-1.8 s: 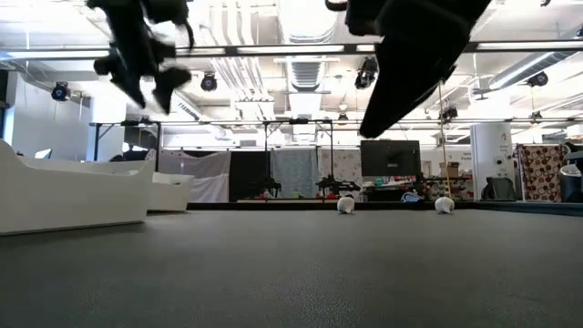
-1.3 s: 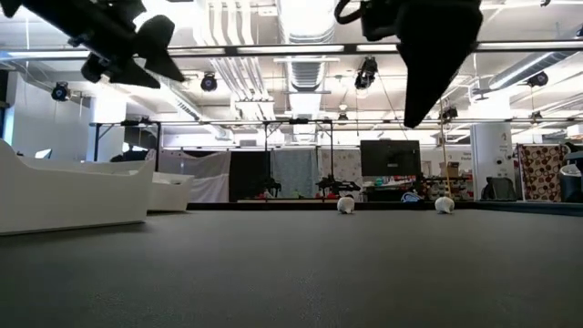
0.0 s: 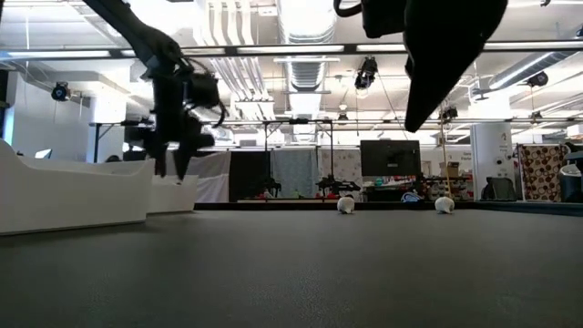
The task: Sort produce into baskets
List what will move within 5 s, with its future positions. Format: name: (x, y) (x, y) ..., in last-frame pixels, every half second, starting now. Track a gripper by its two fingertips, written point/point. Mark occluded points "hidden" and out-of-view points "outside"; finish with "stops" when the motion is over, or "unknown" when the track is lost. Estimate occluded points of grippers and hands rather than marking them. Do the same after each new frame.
tan conch shell: hidden hidden hidden hidden hidden (379, 168) (376, 185) (374, 203) (374, 207) (383, 207) (413, 207)
left gripper: (162, 178)/(180, 179) (228, 68)/(241, 52) outside outside outside (228, 9)/(234, 2) (237, 59)/(248, 54) (247, 109)/(261, 105) (312, 166)/(323, 163) (373, 214)/(386, 217) (409, 219)/(426, 223)
right gripper: (405, 128)/(413, 132) (510, 138)/(524, 148) outside outside outside (370, 168)/(380, 164) (354, 179)/(365, 174) (338, 190)/(351, 185) (396, 139)/(402, 137) (480, 96)/(490, 101) (512, 99)/(523, 103)

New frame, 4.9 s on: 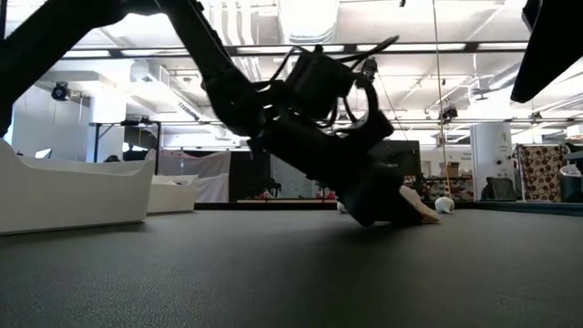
tan conch shell: (413, 207) (410, 206) (379, 181) (290, 91) hidden hidden hidden hidden hidden hidden hidden
left gripper: (405, 219)/(423, 223) (419, 220)/(431, 222) (387, 197)/(395, 200) (268, 106)/(274, 107) (164, 142)/(174, 141) (160, 177)/(178, 175) (219, 169)/(238, 163) (278, 161)/(298, 151) (316, 180)/(341, 173) (333, 193)/(361, 192) (338, 198)/(364, 199)
right gripper: (511, 98)/(522, 103) (515, 101)/(527, 105) (522, 105)/(535, 108) (518, 110)/(531, 116) (495, 117)/(509, 127) (485, 117)/(499, 126) (480, 119)/(493, 128) (475, 121)/(487, 129) (454, 106)/(464, 114) (440, 88)/(450, 103) (441, 86)/(452, 105)

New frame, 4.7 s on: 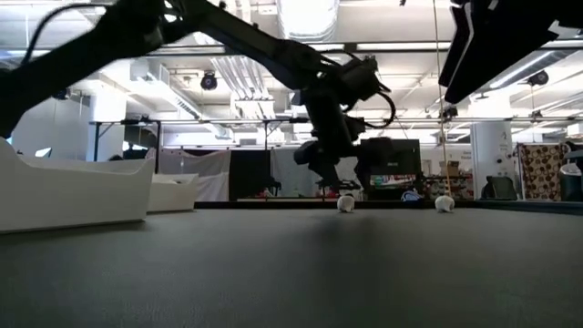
small white shell: (345, 205) (346, 205) (355, 206) (355, 205) (356, 204) (359, 204) (367, 205) (400, 203) (399, 206) (399, 208) hidden
left gripper: (337, 192)/(367, 192) (339, 202)/(363, 203) (343, 198)/(367, 203) (344, 198)/(368, 204) (349, 201)/(369, 206) (352, 202)/(369, 206) (360, 202)/(367, 204) (390, 196)/(399, 200) (389, 203)/(405, 210) (388, 209)/(411, 219) (373, 185)/(384, 189)
right gripper: (439, 83)/(450, 103) (442, 87)/(453, 107) (442, 87)/(453, 107) (443, 87)/(453, 107) (442, 87)/(453, 106) (442, 86)/(453, 106) (446, 88)/(460, 106) (465, 77)/(484, 82) (473, 66)/(493, 67) (482, 56)/(502, 51) (495, 71)/(516, 69)

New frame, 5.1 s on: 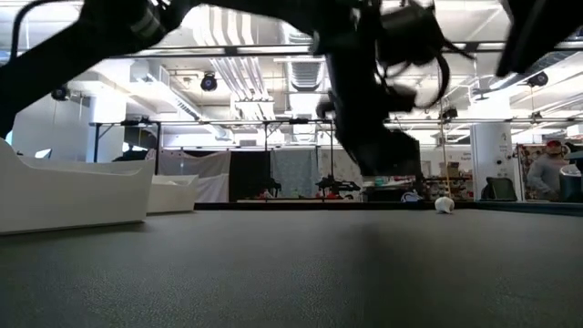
small white shell: (445, 205) (445, 205) (445, 205) (445, 205) (445, 205) (445, 205) (437, 204) (410, 204) (369, 207) (329, 210) (313, 211)
left gripper: (369, 179)/(377, 181) (303, 92)/(310, 93) (171, 112)/(177, 113) (143, 161)/(158, 162) (132, 161)/(150, 165) (168, 110)/(182, 104) (206, 76)/(216, 60) (217, 93)/(227, 82) (239, 122)/(248, 114) (260, 150)/(269, 146) (289, 190)/(297, 192)
right gripper: (498, 76)/(519, 74) (524, 146)/(545, 166) (465, 153)/(467, 179) (446, 152)/(450, 160) (443, 174)/(456, 167) (441, 200)/(461, 191) (430, 210)/(448, 203) (411, 206)/(423, 199) (386, 196)/(395, 192) (360, 187)/(367, 186) (371, 136)/(377, 139)

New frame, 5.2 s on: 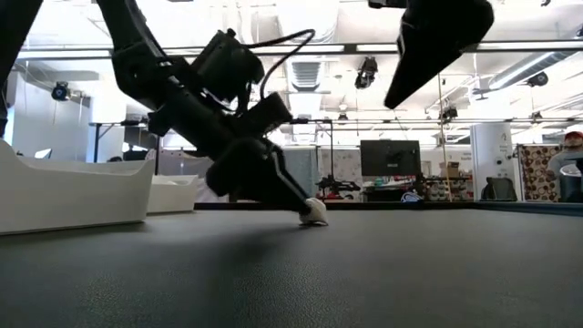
left gripper: (302, 210)/(310, 214) (323, 223)/(330, 223) (270, 166)/(277, 165) (147, 146)/(153, 144) (135, 175)/(148, 177) (154, 148)/(165, 147) (174, 121)/(182, 118) (190, 101)/(196, 96) (189, 103)/(194, 96) (170, 89)/(173, 83) (162, 103)/(166, 98)
right gripper: (384, 105)/(391, 109) (395, 104)/(403, 108) (383, 107)/(390, 110) (327, 118)/(333, 123) (353, 159)/(362, 165) (360, 139)/(367, 145) (367, 119)/(373, 125) (383, 97)/(387, 103) (428, 79)/(432, 85) (448, 100)/(451, 106) (448, 129)/(452, 135)

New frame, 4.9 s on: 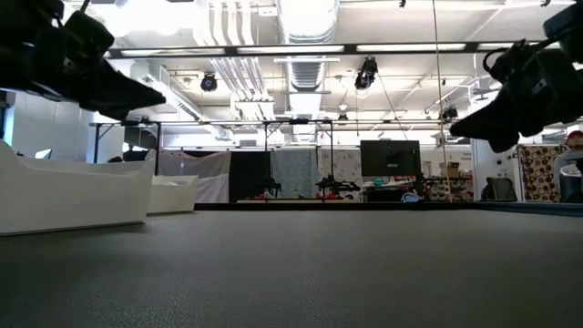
left gripper: (163, 104)/(167, 98) (157, 100)/(161, 95) (153, 98)/(157, 94) (154, 105)/(158, 101) (154, 108)/(158, 103) (154, 112)/(158, 107) stops
right gripper: (449, 129)/(453, 136) (446, 125)/(450, 131) (444, 122)/(447, 128) (444, 122)/(447, 128) (444, 122)/(447, 128) (444, 120)/(448, 125) (448, 109)/(451, 115) (451, 92)/(455, 98) (452, 86)/(456, 92) stops

